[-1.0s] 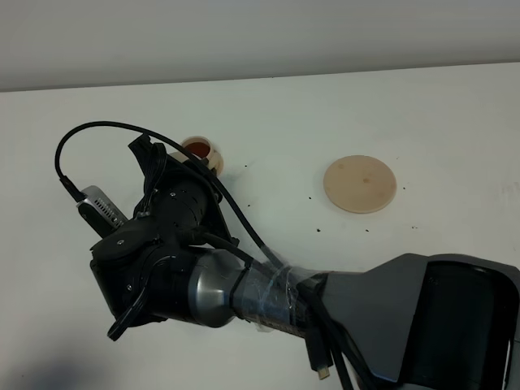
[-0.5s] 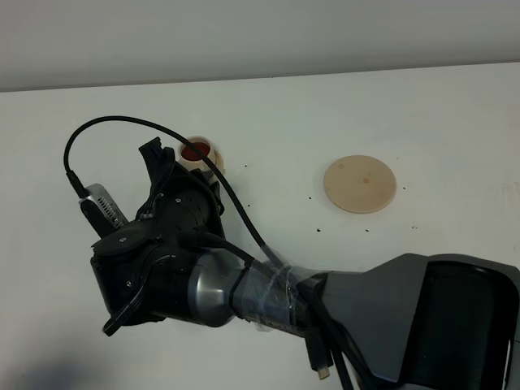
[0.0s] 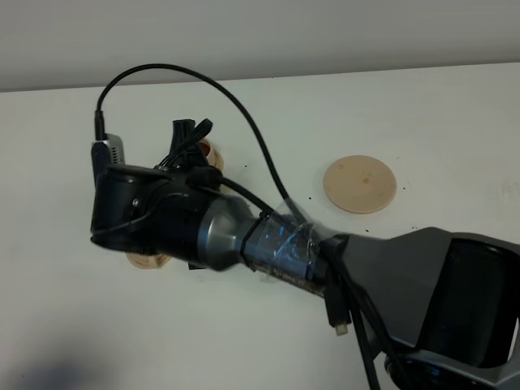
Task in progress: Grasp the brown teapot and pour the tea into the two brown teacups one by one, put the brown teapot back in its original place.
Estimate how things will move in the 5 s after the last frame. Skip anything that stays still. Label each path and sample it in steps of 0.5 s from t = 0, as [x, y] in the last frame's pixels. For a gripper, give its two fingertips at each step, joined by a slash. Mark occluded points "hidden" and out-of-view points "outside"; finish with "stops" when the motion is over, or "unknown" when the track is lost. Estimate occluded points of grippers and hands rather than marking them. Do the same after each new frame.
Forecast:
brown teapot: hidden [201, 207] [212, 211] [289, 182] [352, 163] [360, 171] [358, 172] [359, 176] stops
black robot gripper: [197, 223]/[199, 214] [233, 218]/[237, 209] [245, 223]/[250, 214] [320, 199]/[327, 190] [379, 185]/[388, 176] [385, 195]/[393, 187] [382, 196]/[390, 188] [382, 200]/[391, 192] [378, 205]/[402, 191] [413, 261]/[438, 246] [445, 310]/[470, 296]

